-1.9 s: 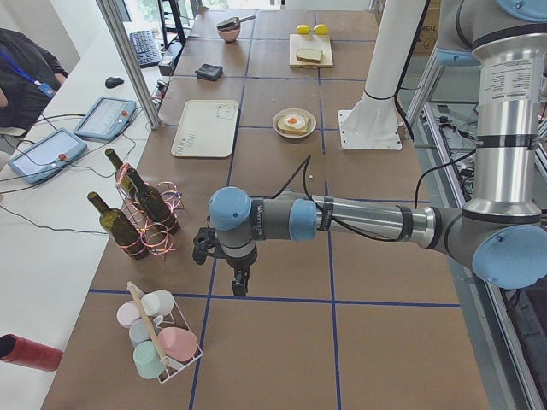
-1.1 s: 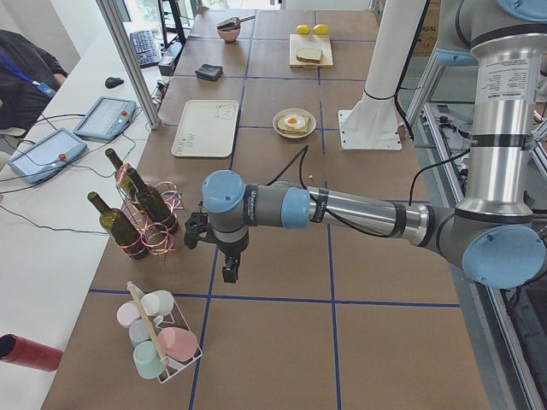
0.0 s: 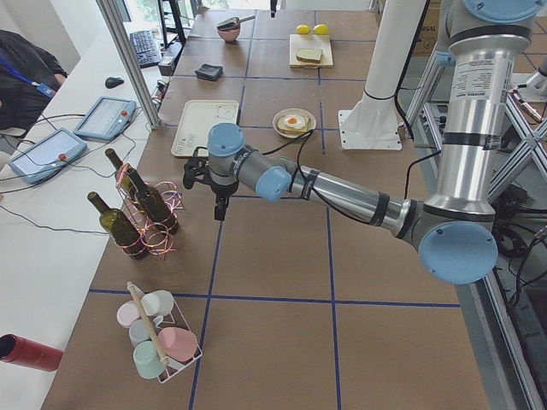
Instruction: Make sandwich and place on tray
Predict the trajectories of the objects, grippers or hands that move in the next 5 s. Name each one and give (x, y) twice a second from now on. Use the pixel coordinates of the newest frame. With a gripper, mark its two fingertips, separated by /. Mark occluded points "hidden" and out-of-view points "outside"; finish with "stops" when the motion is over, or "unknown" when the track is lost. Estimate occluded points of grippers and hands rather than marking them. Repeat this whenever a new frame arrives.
robot's left gripper: (221, 217)/(227, 192) (238, 193)/(241, 169) (249, 181)/(250, 157) stops
robot's right gripper: (274, 19)/(275, 14) (278, 35)/(281, 31) (295, 43)/(296, 37) (305, 44)/(306, 38) (308, 51)/(308, 44) (310, 54)/(311, 47) (311, 54)/(311, 49) (311, 53)/(312, 52) (311, 53)/(311, 52) (308, 50)/(308, 50) (300, 43)/(300, 43)

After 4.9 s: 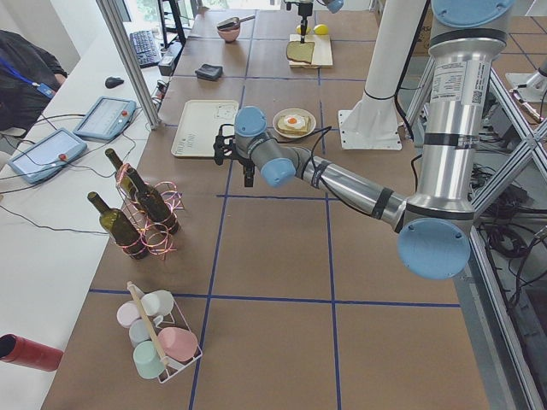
top bread slice: (300, 52) (297, 70) (294, 87) (292, 104) (294, 115) stops
robot's left gripper: (248, 183)/(249, 159) (249, 184)/(249, 161) (249, 186)/(249, 162) (249, 187)/(249, 163) (248, 190)/(249, 166) (247, 192)/(248, 169) (248, 185)/(248, 162) (256, 164)/(255, 143) (275, 144)/(272, 127) (289, 141)/(286, 127) (296, 142)/(294, 132)
robot's right gripper: (302, 45)/(302, 44) (287, 45)/(287, 45) (285, 69)/(285, 69) (295, 98)/(295, 98) (298, 110)/(298, 110) (296, 109)/(296, 109) (291, 106)/(293, 103) (284, 92)/(286, 83) (273, 71)/(273, 61) (270, 58)/(269, 49) (270, 53)/(268, 44)

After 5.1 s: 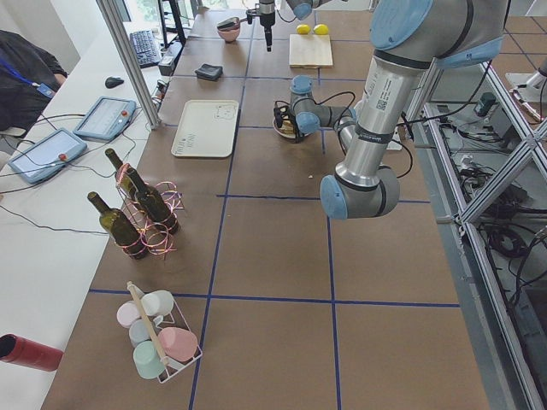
top bread slice: (294, 117) (294, 117) (290, 113) (286, 107) (269, 107) (242, 110) (215, 113) (207, 115) stops
round white plate: (294, 124) (294, 124) (290, 119) (286, 113) (270, 113) (243, 115) (217, 118) (209, 121) stops
bread slice with fried egg: (293, 124) (293, 124) (290, 119) (286, 113) (269, 113) (242, 116) (216, 119) (208, 121) stops
robot's left gripper: (298, 143)/(296, 133) (298, 143)/(296, 136) (296, 139)/(296, 138) (294, 130)/(294, 129) (281, 123)/(280, 122) (255, 122)/(255, 121) (233, 125)/(232, 124) (224, 128)/(223, 128) (224, 131)/(223, 131) (234, 138)/(225, 128) (248, 141)/(239, 124)
robot's right gripper: (270, 52)/(269, 43) (270, 51)/(268, 43) (270, 51)/(268, 42) (269, 50)/(268, 41) (269, 44)/(267, 35) (268, 32)/(264, 24) (266, 25)/(262, 17) (265, 24)/(262, 16) (265, 23)/(261, 15) stops

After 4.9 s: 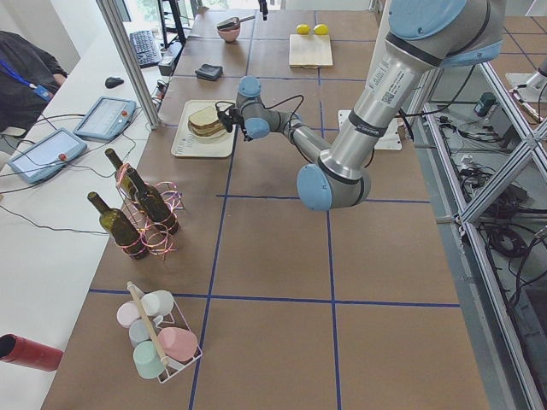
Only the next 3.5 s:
robot's left gripper: (245, 140)/(234, 125) (247, 144)/(241, 126) (230, 165)/(231, 146) (219, 205)/(226, 184) (225, 276)/(236, 249) (239, 293)/(248, 263) (247, 295)/(255, 265) (248, 295)/(255, 265)
robot's right gripper: (266, 21)/(263, 13) (271, 12)/(269, 4) (275, 6)/outside stops

